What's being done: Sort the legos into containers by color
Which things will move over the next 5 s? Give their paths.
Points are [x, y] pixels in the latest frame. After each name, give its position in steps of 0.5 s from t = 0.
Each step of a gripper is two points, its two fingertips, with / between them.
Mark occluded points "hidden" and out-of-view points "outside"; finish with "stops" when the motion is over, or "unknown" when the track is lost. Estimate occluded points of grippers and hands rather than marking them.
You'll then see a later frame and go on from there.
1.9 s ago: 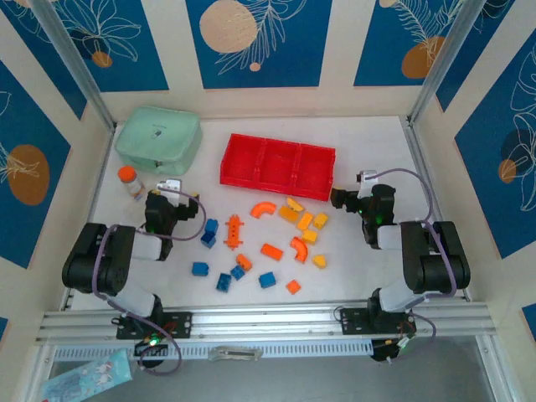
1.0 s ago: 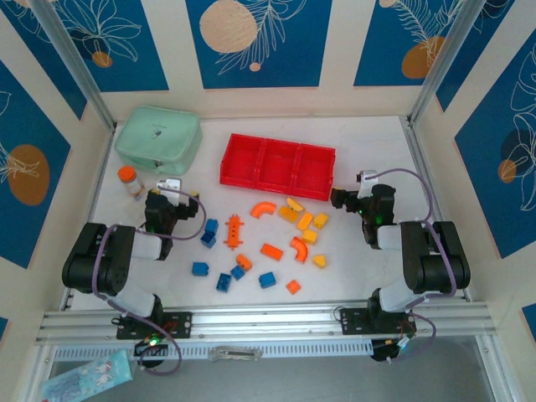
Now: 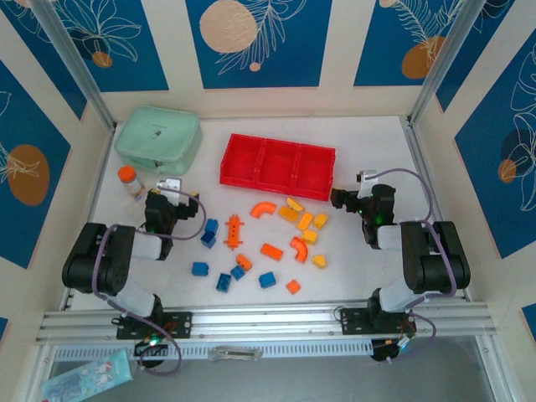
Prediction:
blue lego block: [211, 226] [211, 226] [211, 226] [211, 226] [211, 226] [211, 226] [210, 226] hidden hidden hidden [250, 161]
robot's left gripper: [162, 190]/[191, 193] [153, 189]/[184, 190] [152, 183]/[179, 176] [164, 202]/[189, 192] [188, 220]/[215, 217] [200, 222]/[222, 224] [206, 225]/[217, 227] [208, 213]/[217, 214] [222, 162]/[231, 163] [234, 150]/[245, 151] [229, 153]/[245, 155]
robot's right gripper: [338, 188]/[364, 187] [342, 180]/[369, 179] [355, 171]/[378, 185] [313, 186]/[338, 192] [274, 219]/[298, 216] [262, 228]/[286, 222] [262, 226]/[287, 220] [269, 217]/[294, 214] [284, 197]/[309, 198] [287, 193]/[313, 194] [283, 197]/[309, 196]

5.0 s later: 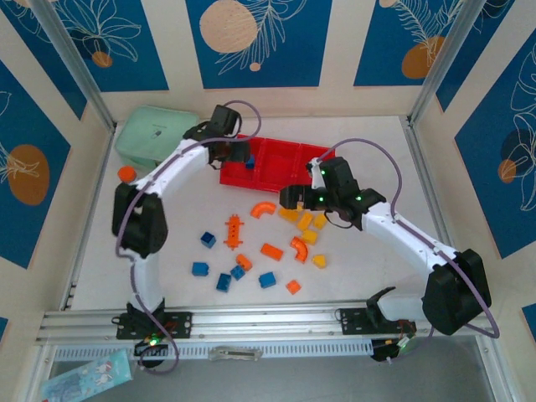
blue lego block: [208, 240] [208, 240] hidden hidden hidden hidden hidden [240, 166] stops
robot's left gripper: [229, 153]/[245, 154] [205, 199]/[224, 199] [196, 235]/[217, 235] [198, 242]/[219, 243] [202, 242]/[216, 242] [205, 228]/[216, 228] [226, 169]/[237, 170] [233, 156]/[248, 158] [220, 161]/[239, 163] [198, 215]/[219, 216] [186, 254]/[209, 253]
robot's right gripper: [283, 197]/[309, 196] [267, 215]/[292, 210] [254, 237]/[277, 226] [253, 235]/[276, 225] [255, 233]/[278, 223] [263, 221]/[287, 214] [278, 203]/[302, 200] [282, 200]/[306, 198] [279, 203]/[303, 199] [261, 228]/[284, 218] [246, 254]/[266, 239]

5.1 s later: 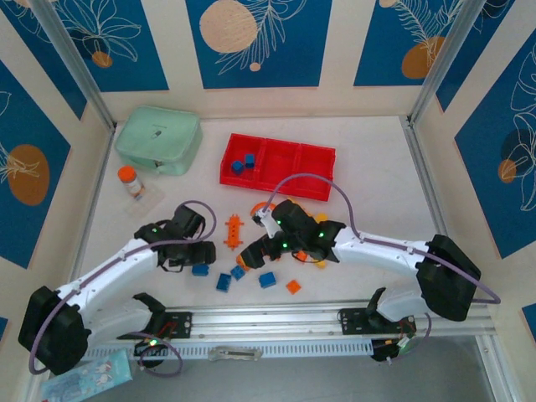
blue lego block: [200, 269] hidden hidden hidden hidden hidden [239, 152] stops
robot's left gripper: [187, 258]/[209, 256] [190, 272]/[210, 271] [194, 270]/[207, 269] [208, 223]/[220, 224] [228, 160]/[239, 161] [232, 147]/[248, 149] [217, 168]/[236, 170] [200, 241]/[221, 243] [206, 275]/[227, 278] [212, 282]/[231, 284] [213, 284]/[222, 285]
robot's right gripper: [245, 255]/[265, 239] [245, 254]/[265, 239] [246, 250]/[267, 236] [265, 220]/[288, 212] [288, 200]/[313, 199] [287, 198]/[312, 196] [277, 205]/[301, 201] [258, 234]/[281, 222] [258, 253]/[281, 240] [259, 249]/[282, 237] [260, 242]/[284, 231]

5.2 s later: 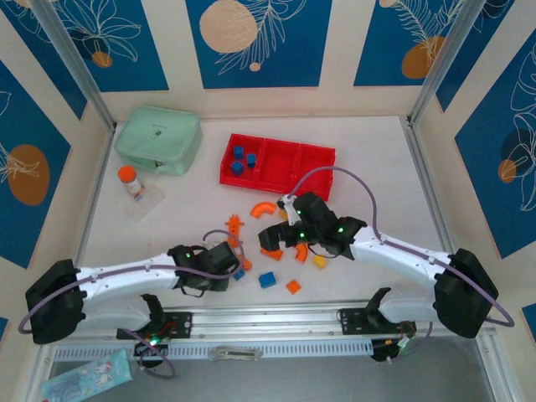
robot's left gripper: [213, 279]/[222, 280] [217, 218]/[226, 219] [229, 170]/[238, 170] [232, 158]/[246, 158] [222, 178]/[239, 177] [225, 243]/[243, 246] [228, 267]/[249, 273] [228, 268]/[246, 273] [232, 271]/[244, 274] [226, 262]/[238, 265] [229, 183]/[240, 184]
robot's right gripper: [263, 237]/[287, 227] [279, 216]/[302, 213] [283, 205]/[307, 203] [280, 202]/[304, 199] [276, 209]/[300, 205] [272, 238]/[296, 232] [273, 243]/[297, 238] [274, 243]/[298, 238] [273, 241]/[298, 236] [272, 232]/[296, 228] [276, 206]/[300, 203]

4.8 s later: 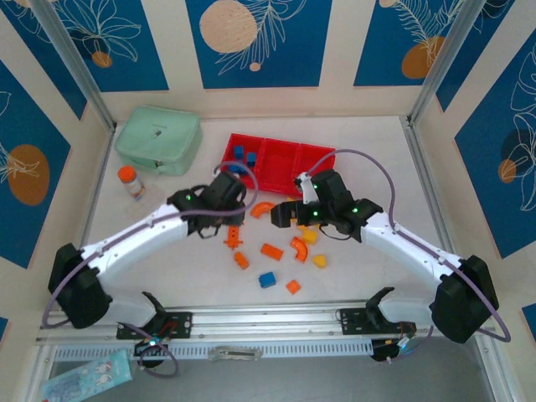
blue lego block: [267, 280] [267, 280] [267, 280] [267, 280] [267, 280] [267, 280] [267, 280] hidden hidden hidden [245, 174]
robot's left gripper: [226, 211]/[238, 212] [234, 161]/[244, 162] [233, 157]/[249, 158] [235, 208]/[254, 212] [249, 259]/[271, 266] [256, 273]/[279, 282] [260, 277]/[275, 283] [254, 258]/[268, 264] [234, 177]/[248, 179] [233, 152]/[249, 152] [220, 155]/[245, 156]
robot's right gripper: [274, 215]/[298, 211] [279, 200]/[303, 198] [280, 197]/[305, 195] [283, 211]/[307, 209] [293, 236]/[317, 237] [295, 239]/[320, 241] [296, 238]/[321, 240] [295, 234]/[320, 235] [288, 214]/[312, 215] [284, 204]/[309, 204] [278, 211]/[304, 209]

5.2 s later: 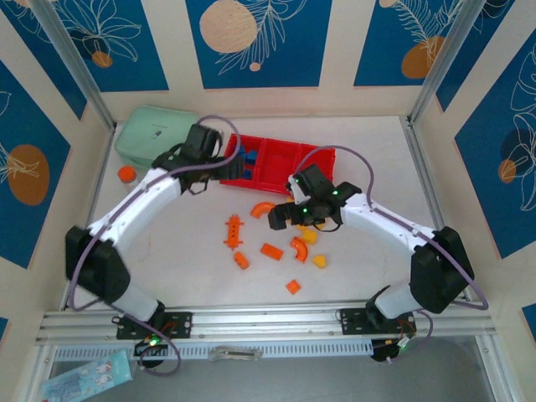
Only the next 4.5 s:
orange rectangular lego brick: [271, 251] [271, 251] hidden hidden hidden hidden hidden [279, 168] stops
robot's left gripper: [209, 167]/[238, 167] [205, 219]/[234, 218] [207, 242]/[234, 239] [204, 242]/[231, 238] [202, 243]/[230, 238] [202, 235]/[230, 232] [198, 211]/[227, 205] [201, 208]/[229, 202] [212, 224]/[238, 221] [217, 240]/[244, 238]
robot's right gripper: [275, 223]/[301, 218] [268, 238]/[294, 228] [264, 250]/[286, 238] [266, 259]/[282, 248] [270, 258]/[279, 251] [268, 233]/[275, 228] [272, 167]/[280, 165] [271, 159]/[286, 156] [283, 198]/[302, 194] [290, 240]/[308, 235]

